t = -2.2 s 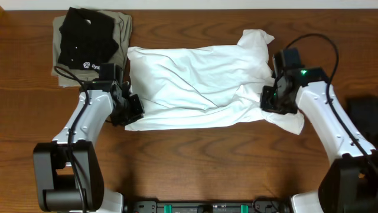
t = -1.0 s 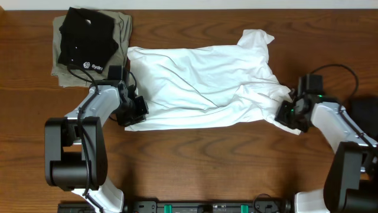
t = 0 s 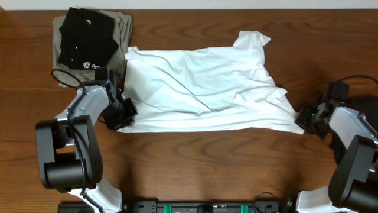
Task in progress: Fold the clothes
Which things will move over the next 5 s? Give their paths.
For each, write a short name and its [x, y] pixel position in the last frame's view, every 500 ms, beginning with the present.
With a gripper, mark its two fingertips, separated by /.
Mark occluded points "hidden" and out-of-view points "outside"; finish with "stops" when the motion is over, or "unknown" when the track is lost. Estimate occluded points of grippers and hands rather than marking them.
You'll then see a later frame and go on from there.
white T-shirt: [207, 91] [207, 92] [208, 93] [208, 93] [208, 93] [208, 93] [208, 93] [208, 93] [214, 91] [223, 90] [226, 89]
robot's left gripper: [133, 124]/[133, 124] [131, 127]/[132, 127] [122, 121]/[128, 118] [113, 119]/[133, 109] stops
robot's right gripper: [304, 124]/[304, 124] [318, 127]/[318, 127] [317, 106]/[320, 108] [283, 71]/[299, 77] [280, 66]/[293, 72] [277, 72]/[286, 76] [270, 77]/[277, 80] [268, 82]/[269, 82] [279, 75]/[279, 75] [290, 73]/[290, 73] [296, 68]/[307, 70]

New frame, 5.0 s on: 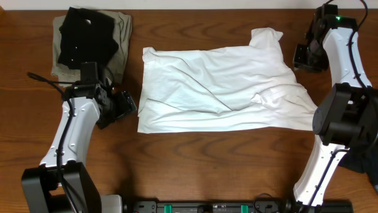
white T-shirt: [226, 89] [226, 89] [227, 89] [232, 88] [237, 86] stops
robot's left gripper: [113, 119]/[134, 108] [113, 119]/[134, 108] [113, 119]/[134, 108] [113, 119]/[134, 108] [113, 119]/[134, 108] [120, 110]/[141, 100] [133, 61]/[155, 55] [151, 67]/[169, 59] [154, 62]/[169, 50] [166, 65]/[180, 51] [165, 65]/[178, 50]
robot's right gripper: [296, 68]/[307, 70] [282, 69]/[298, 71] [284, 76]/[290, 78] [298, 74]/[298, 74] [308, 67]/[314, 68] [282, 44]/[301, 49] [276, 20]/[294, 25] [275, 6]/[294, 12] [267, 23]/[284, 31] [269, 14]/[283, 25] [281, 33]/[295, 45]

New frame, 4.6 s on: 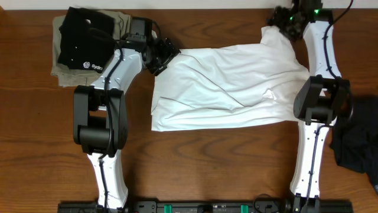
robot's right gripper: [267, 21]/[282, 32] [283, 33]/[296, 45] [284, 28]/[298, 40] [287, 29]/[298, 38] [289, 28]/[301, 40] [290, 27]/[299, 39] [291, 33]/[297, 40] [295, 38]/[295, 39] [289, 35]/[289, 35] [293, 38]/[293, 38] [296, 23]/[303, 33]

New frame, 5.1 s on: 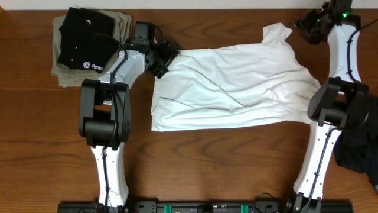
robot's right gripper: [295, 21]/[302, 31] [272, 19]/[273, 19] [282, 27]/[287, 32] [285, 39]/[288, 42] [291, 48]/[292, 49] [291, 37]/[303, 46] [298, 34]/[308, 42] [297, 34]/[306, 42] [297, 36]/[306, 44] stops

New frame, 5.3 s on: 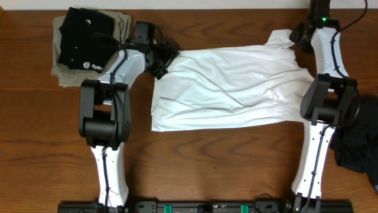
white T-shirt: [237, 87] [237, 87] [237, 87] [237, 87] [237, 87] [237, 87] [237, 87] [235, 89] [234, 91] [235, 95] [235, 97]
robot's left gripper: [167, 69]/[179, 54] [167, 69]/[179, 54] [167, 70]/[179, 55] [169, 67]/[176, 59] [173, 63]/[174, 63] [170, 61]/[170, 61] [171, 62]/[172, 62] [160, 69]/[160, 68] [159, 69]/[159, 69] [159, 79]/[159, 79] [157, 89]/[158, 89]
robot's right gripper: [297, 39]/[305, 45] [294, 39]/[301, 45] [290, 40]/[295, 44] [291, 43]/[291, 43] [292, 45]/[292, 45] [290, 44]/[290, 44] [300, 31]/[300, 31] [299, 43]/[299, 43] [313, 40]/[313, 40] [317, 57]/[317, 57] [319, 57]/[319, 57]

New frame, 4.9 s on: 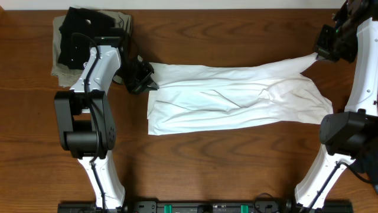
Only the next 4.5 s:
robot's left gripper: [157, 88]/[158, 88] [157, 91]/[157, 90] [157, 95]/[158, 95] [163, 101]/[164, 101] [162, 108]/[164, 107] [149, 114]/[169, 105] [146, 102]/[162, 97] [154, 100]/[155, 100] [165, 100]/[165, 100] [182, 101]/[183, 101]
robot's right gripper: [318, 57]/[318, 57] [320, 63]/[320, 63] [323, 78]/[323, 78] [336, 77]/[336, 77] [331, 81]/[333, 82] [311, 75]/[319, 79] [266, 65]/[283, 70] [247, 66]/[247, 66] [225, 86]/[225, 86] [223, 93]/[223, 93]

